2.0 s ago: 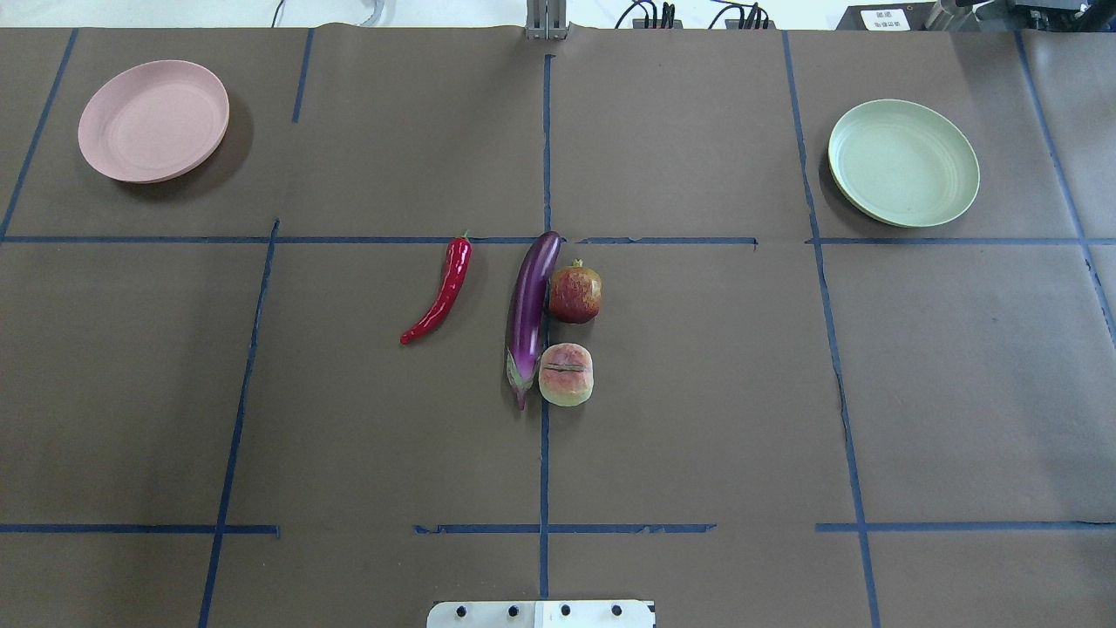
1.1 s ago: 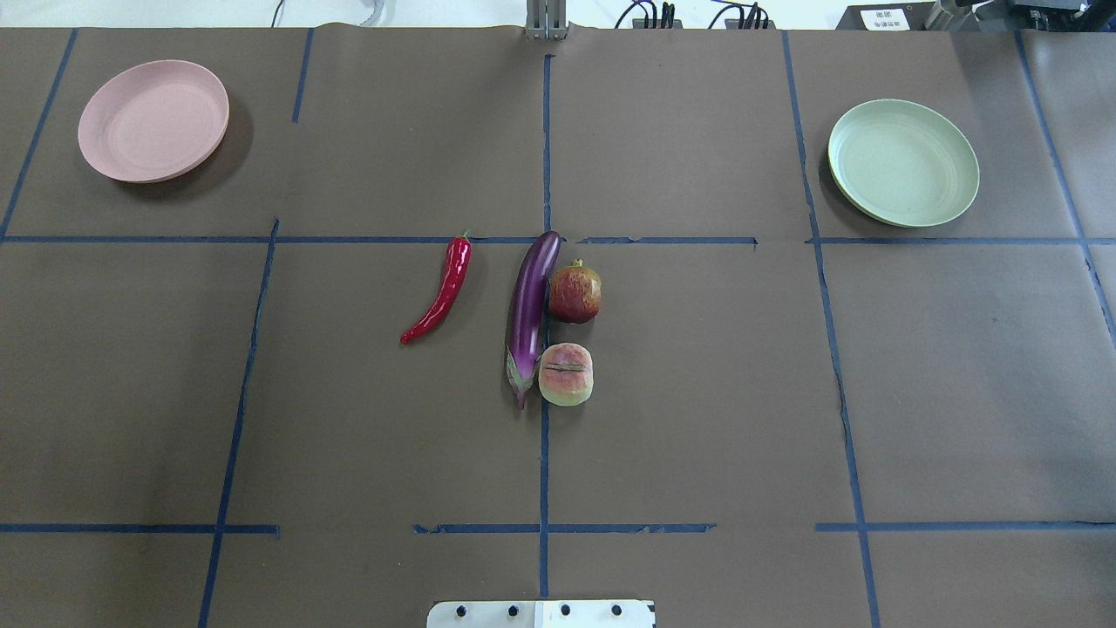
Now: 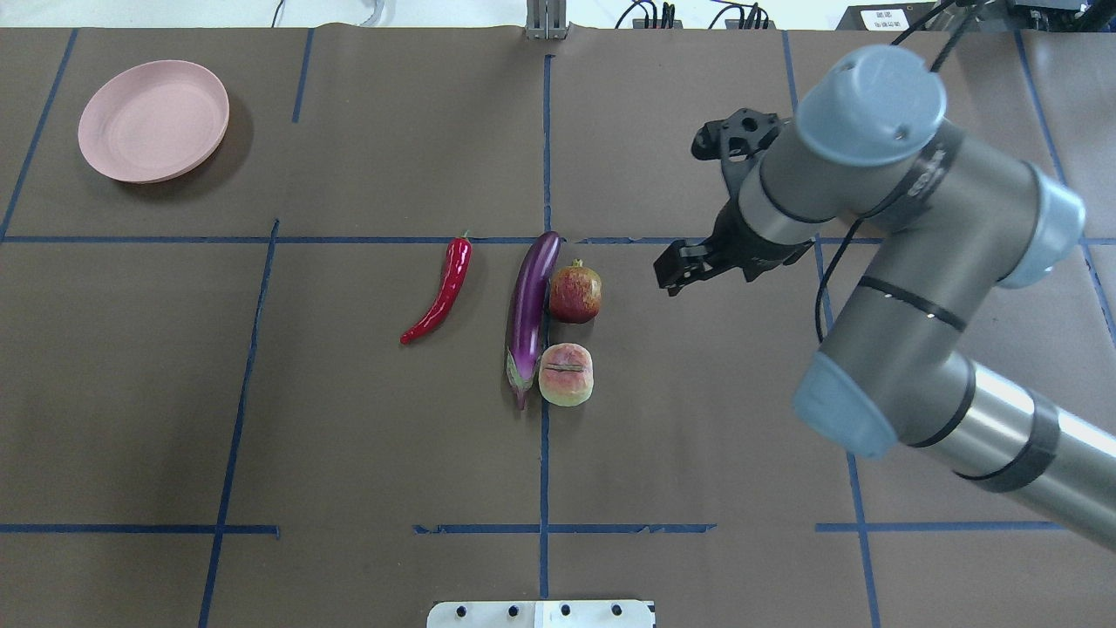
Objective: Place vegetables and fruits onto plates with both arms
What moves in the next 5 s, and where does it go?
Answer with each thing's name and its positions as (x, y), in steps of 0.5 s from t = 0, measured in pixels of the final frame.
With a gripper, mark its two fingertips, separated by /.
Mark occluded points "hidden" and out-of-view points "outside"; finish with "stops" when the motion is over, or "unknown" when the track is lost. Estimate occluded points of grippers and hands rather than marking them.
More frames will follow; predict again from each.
pale pink-green peach: (565, 375) (565, 375) (565, 375) (574, 367) (643, 307) (713, 247) (793, 193) (885, 172) (934, 182) (945, 189) (953, 180)
robot's right gripper: (666, 290)/(735, 277) (535, 337)/(605, 331) (523, 367)/(590, 360) (535, 380)/(598, 372) (540, 376)/(591, 370) (593, 303)/(648, 294) (760, 196)/(810, 177) (871, 184)/(908, 162) (913, 204)/(947, 182) (937, 183)/(986, 160) (1056, 157)/(1114, 144)

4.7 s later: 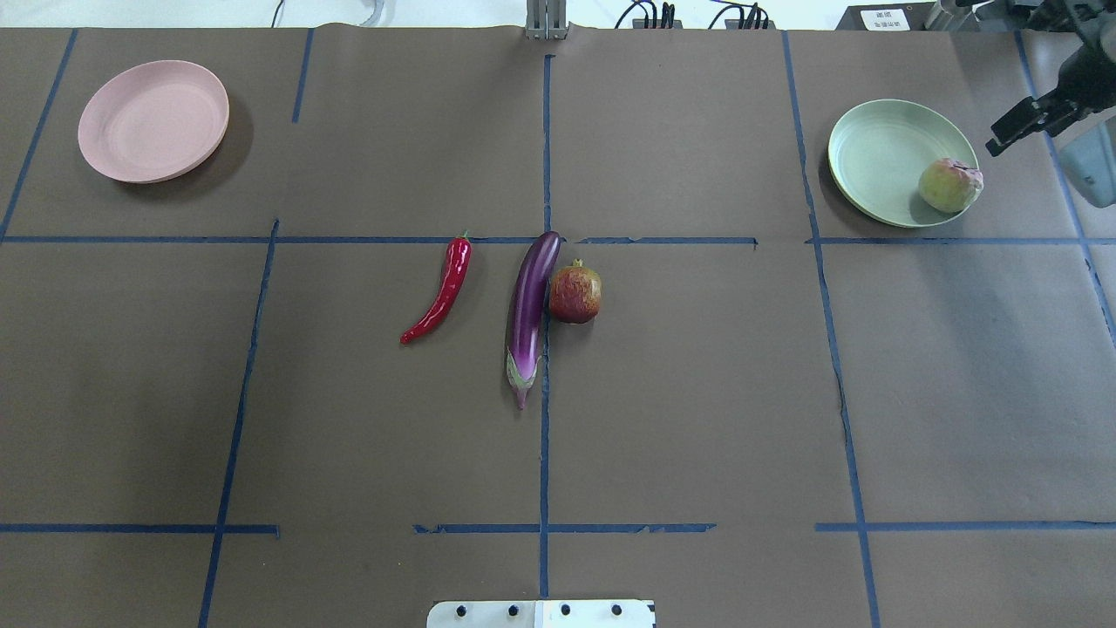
purple eggplant: (530, 314) (530, 314) (530, 314) (530, 314) (530, 314) (530, 314) (467, 252) (331, 145) (222, 102) (160, 105) (113, 106)
robot's left gripper: outside outside/(41, 211) (235, 237)/(299, 243) (421, 314)/(488, 311) (491, 339)/(556, 334) (500, 347)/(548, 345) (474, 299)/(496, 296) (306, 167)/(329, 161) (139, 115)/(162, 115) (106, 124)/(135, 127) (45, 91)/(113, 100)
robot's right gripper: (986, 156)/(1039, 138) outside outside outside outside outside outside outside outside outside (1114, 226)/outside

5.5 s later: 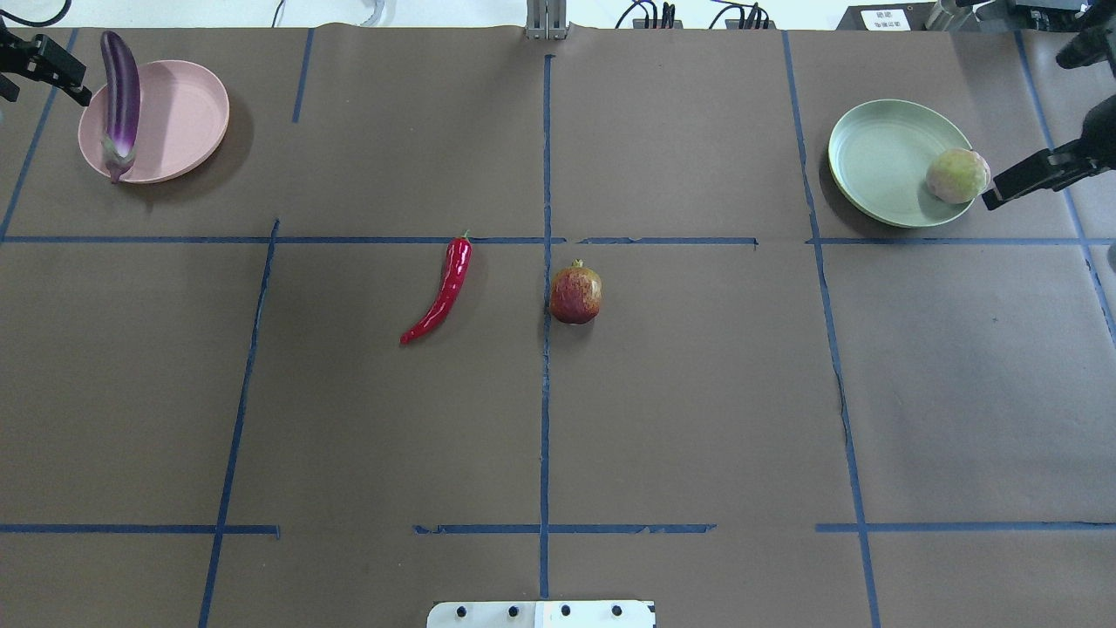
red pomegranate: (575, 293) (575, 293) (575, 293) (575, 293) (575, 293) (579, 285) (658, 214) (797, 138) (884, 143) (900, 158) (899, 160)
robot's left gripper: (11, 96)/(79, 101) (8, 101)/(78, 106) (10, 102)/(80, 107) (13, 104)/(83, 109) (15, 105)/(85, 111) (17, 108)/(87, 113) (30, 118)/(100, 122) (36, 122)/(105, 126) (39, 123)/(108, 126) (49, 125)/(118, 130) (165, 167)/(228, 173)
robot's right gripper: (980, 205)/(1039, 187) (769, 224)/(832, 210) (595, 252)/(663, 243) (532, 267)/(597, 259) (536, 290)/(598, 280) (544, 303)/(603, 292) (600, 228)/(651, 218) (779, 144)/(825, 122) (859, 165)/(897, 143) (867, 157)/(915, 134) (950, 110)/(1011, 97)

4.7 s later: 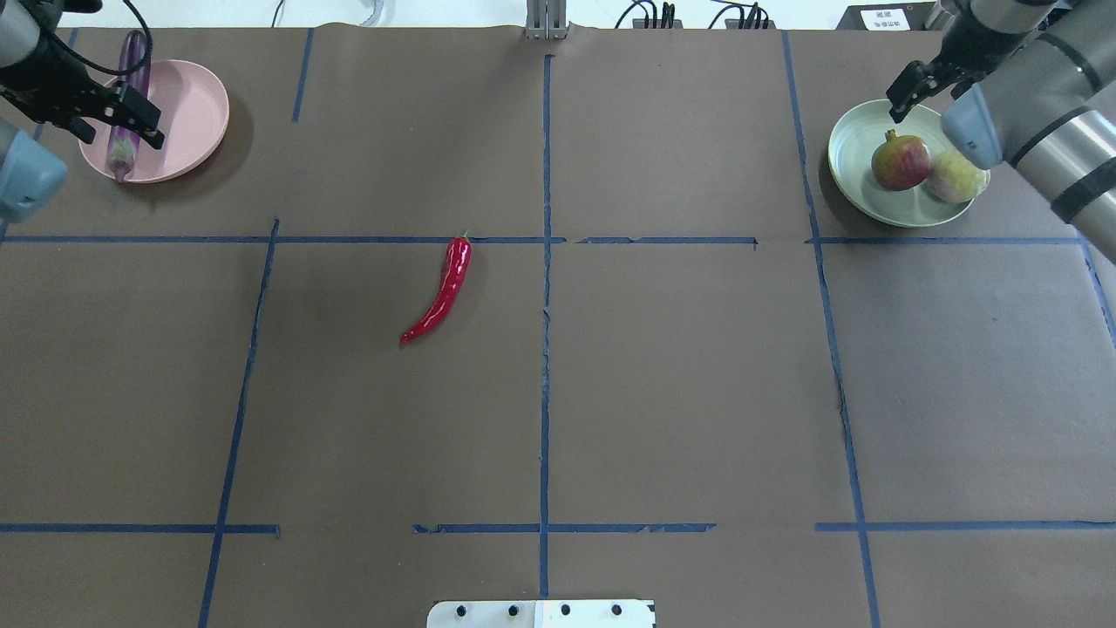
red chili pepper: (443, 293) (443, 293) (443, 293) (443, 293) (395, 249) (338, 197) (281, 145) (247, 141) (214, 138) (183, 136) (183, 136)
robot's left gripper: (90, 140)/(155, 146) (244, 188)/(305, 194) (377, 249)/(439, 255) (434, 291)/(490, 297) (449, 290)/(472, 292) (382, 208)/(398, 207) (237, 135)/(254, 134) (158, 142)/(176, 143) (118, 111)/(160, 116) (30, 108)/(97, 117) outside
robot's right gripper: (891, 123)/(947, 105) (1021, 152)/(1084, 139) outside outside outside outside outside outside outside outside outside

